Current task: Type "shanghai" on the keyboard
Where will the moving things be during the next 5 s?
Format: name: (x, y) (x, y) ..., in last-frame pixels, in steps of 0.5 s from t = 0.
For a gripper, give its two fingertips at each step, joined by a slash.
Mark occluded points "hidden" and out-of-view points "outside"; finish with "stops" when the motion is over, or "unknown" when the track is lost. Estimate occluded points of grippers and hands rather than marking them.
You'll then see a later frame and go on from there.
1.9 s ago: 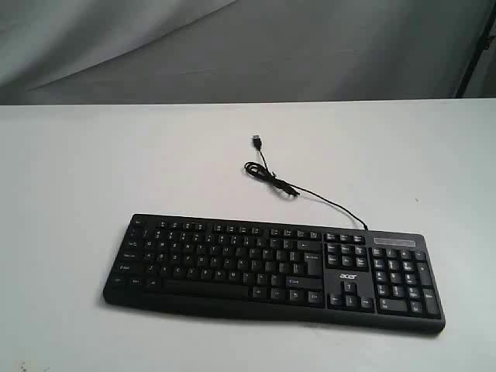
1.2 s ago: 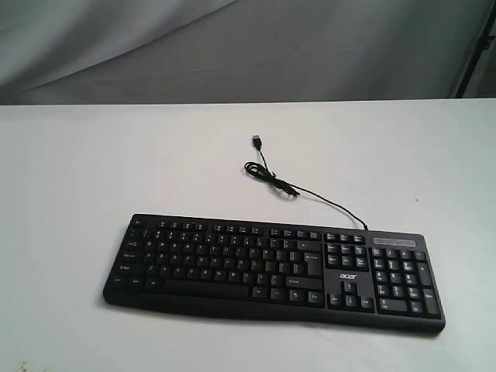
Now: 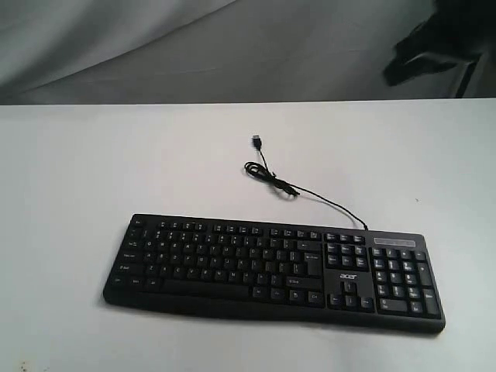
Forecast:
robot's right gripper: (378, 78)/(378, 78) (136, 234)/(136, 234) (149, 247)/(149, 247) (153, 246)/(153, 246) (154, 251)/(154, 251) (189, 233)/(189, 233) (205, 247)/(205, 247) (206, 254)/(206, 254) (207, 258)/(207, 258) (135, 239)/(135, 239) (135, 244)/(135, 244)

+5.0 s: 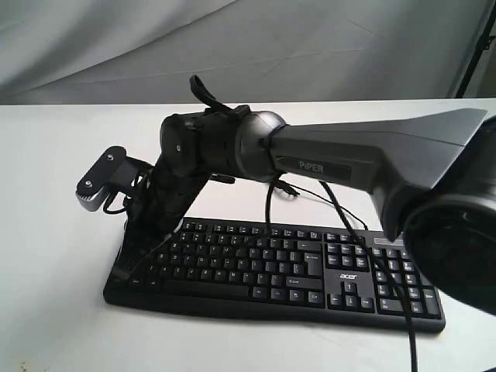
robot's right gripper: (135, 244)/(135, 244) (140, 253)/(140, 253) (145, 243)/(145, 243) (206, 247)/(206, 247) (213, 262)/(213, 262) (213, 263)/(213, 263) (208, 257)/(208, 257) (194, 248)/(194, 248) (196, 257)/(196, 257) (202, 249)/(202, 249) (210, 246)/(210, 246)

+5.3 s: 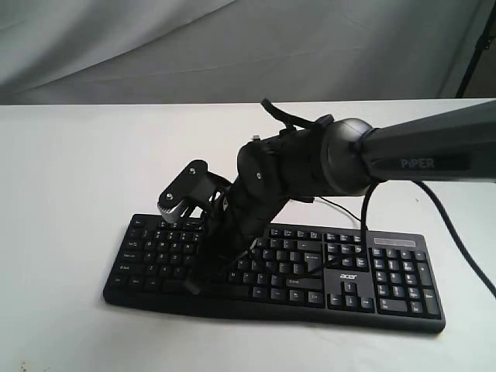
robot's right gripper: (210, 255)/(210, 255) (201, 243)/(201, 243) (150, 239)/(150, 239) (138, 241)/(138, 241) (140, 249)/(140, 249) (142, 252)/(142, 252) (192, 222)/(192, 222) (231, 235)/(231, 235) (237, 242)/(237, 242) stops

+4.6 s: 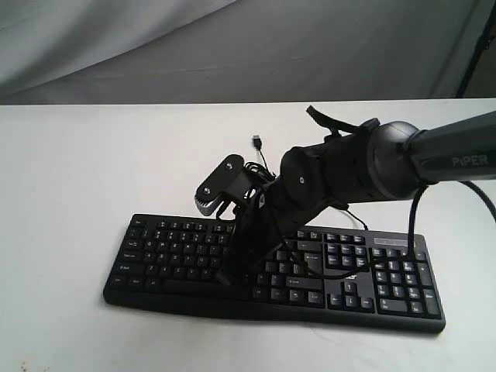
robot's right gripper: (237, 245)/(237, 245) (237, 245)/(237, 245) (242, 191)/(242, 191) (337, 147)/(337, 147) (362, 103)/(362, 103) outside stops

